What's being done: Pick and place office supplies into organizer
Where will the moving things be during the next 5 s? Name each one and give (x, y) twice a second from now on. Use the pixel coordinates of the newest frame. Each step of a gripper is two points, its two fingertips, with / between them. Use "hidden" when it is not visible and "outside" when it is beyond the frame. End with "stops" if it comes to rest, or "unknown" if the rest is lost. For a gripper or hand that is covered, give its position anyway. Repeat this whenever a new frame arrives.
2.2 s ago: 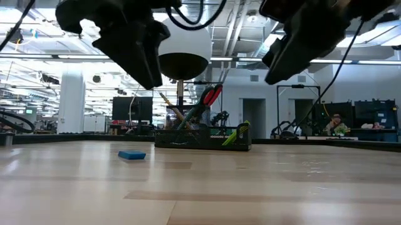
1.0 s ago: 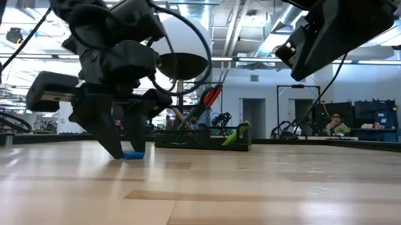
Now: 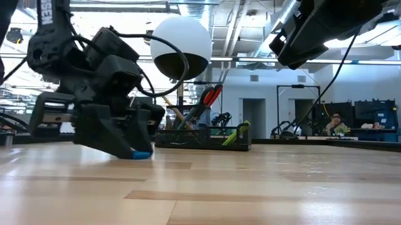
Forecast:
blue eraser: (136, 154) (138, 154) (138, 154) hidden hidden hidden (185, 142) stops
robot's left gripper: (141, 167)/(120, 171) (145, 177)/(130, 180) (155, 162)/(151, 162) (210, 124)/(211, 125) (207, 117)/(208, 119) (193, 123)/(194, 126) (198, 116)/(200, 121) (172, 39)/(172, 35) (126, 45)/(127, 37) (109, 52)/(108, 44) (103, 38)/(96, 27)
robot's right gripper: (295, 52)/(284, 62) (295, 52)/(284, 62) (296, 53)/(284, 63) (298, 53)/(285, 62) (307, 65)/(293, 72) (306, 65)/(292, 72) (304, 64)/(290, 71) (317, 78)/(303, 84) (301, 16)/(292, 24) outside outside

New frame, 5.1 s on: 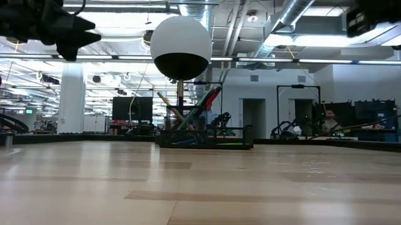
robot's left gripper: (102, 35)/(96, 24) (104, 23)/(96, 11) (106, 52)/(98, 43) stops
robot's right gripper: outside outside (348, 28)/(336, 34) (340, 36)/(331, 42) stops

